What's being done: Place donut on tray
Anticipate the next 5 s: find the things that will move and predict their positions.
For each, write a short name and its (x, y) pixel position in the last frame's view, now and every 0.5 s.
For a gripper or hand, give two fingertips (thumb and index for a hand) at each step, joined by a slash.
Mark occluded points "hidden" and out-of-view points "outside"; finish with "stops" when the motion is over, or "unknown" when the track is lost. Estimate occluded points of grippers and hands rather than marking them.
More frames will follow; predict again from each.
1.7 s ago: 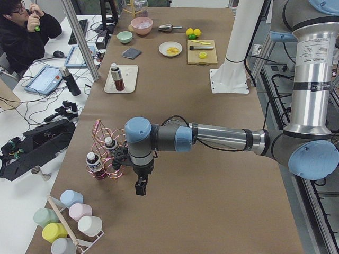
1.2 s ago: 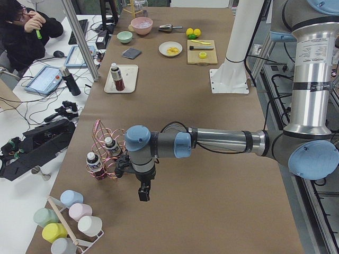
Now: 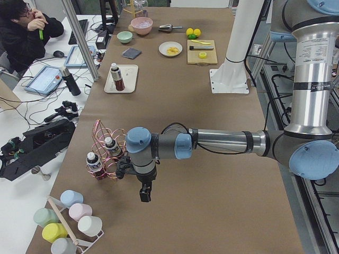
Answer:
right gripper: outside outside outside (165, 10)/(166, 8) (166, 18)/(167, 17) (168, 29)/(168, 27) (168, 37)/(169, 35) (168, 43)/(168, 41) stops
hand on the left: (39, 19)/(46, 23) (42, 20)/(48, 24) (42, 19)/(48, 24) (42, 19)/(48, 24) (44, 20)/(49, 26) (46, 21)/(52, 28) (44, 21)/(49, 28) (40, 20)/(44, 26) (35, 16)/(40, 19) (31, 11)/(36, 12) (30, 10)/(36, 11)
hand on the right: (34, 14)/(31, 11) (36, 12)/(31, 10) (36, 12)/(31, 10) (36, 13)/(32, 10) (36, 13)/(32, 10) (37, 14)/(33, 11) outside outside outside outside (39, 24)/(37, 28)

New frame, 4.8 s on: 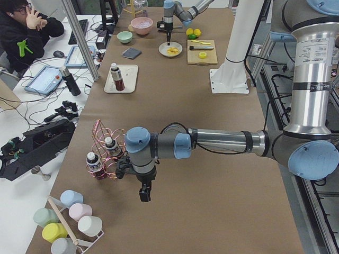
white plate with yellow donut: (171, 49) (169, 49) (168, 49) (160, 51) (150, 54) (140, 57) (129, 65) (124, 69) (122, 71) stops
right gripper: (168, 46)/(169, 44) (168, 44)/(169, 42) (168, 43)/(168, 41) (161, 45)/(161, 43) (152, 47)/(152, 45) (142, 50)/(143, 49) (132, 57)/(133, 56) (128, 61)/(129, 59) (126, 62)/(127, 60) (125, 62)/(128, 59) (123, 62)/(129, 58)
hand on the left: (28, 8)/(33, 8) (35, 13)/(40, 16) (43, 19)/(47, 25) (44, 18)/(49, 25) (44, 17)/(49, 23) (44, 17)/(49, 23) (43, 20)/(46, 25) (47, 23)/(51, 28) stops
hand on the right: (39, 23)/(37, 26) (40, 26)/(38, 30) (41, 29)/(40, 34) (41, 24)/(39, 26) (41, 18)/(39, 17) (41, 12)/(38, 8) (41, 10)/(36, 6) (42, 7)/(38, 4) (43, 5)/(40, 2) stops

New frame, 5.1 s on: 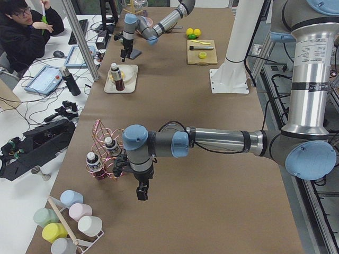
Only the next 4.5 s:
left gripper: (142, 200)/(143, 195) (143, 202)/(144, 196) (144, 203)/(145, 197) (145, 203)/(146, 198) (145, 204)/(146, 199) (146, 205)/(147, 200) stops
right gripper: (123, 62)/(129, 58) (127, 50)/(132, 48) (138, 39)/(142, 37) (153, 27)/(155, 26) (164, 24)/(165, 22) outside outside outside outside outside
hand on the left: (47, 24)/(52, 29) (47, 18)/(52, 25) (47, 15)/(52, 22) (47, 14)/(52, 20) (46, 13)/(50, 19) (44, 13)/(49, 18) stops
hand on the right: (43, 4)/(41, 1) (42, 4)/(39, 1) (44, 4)/(41, 1) (47, 4)/(45, 1) (43, 8)/(39, 4) (42, 9)/(39, 7) (42, 11)/(39, 10) (42, 12)/(38, 12) (39, 11)/(36, 9) (37, 10)/(34, 7)

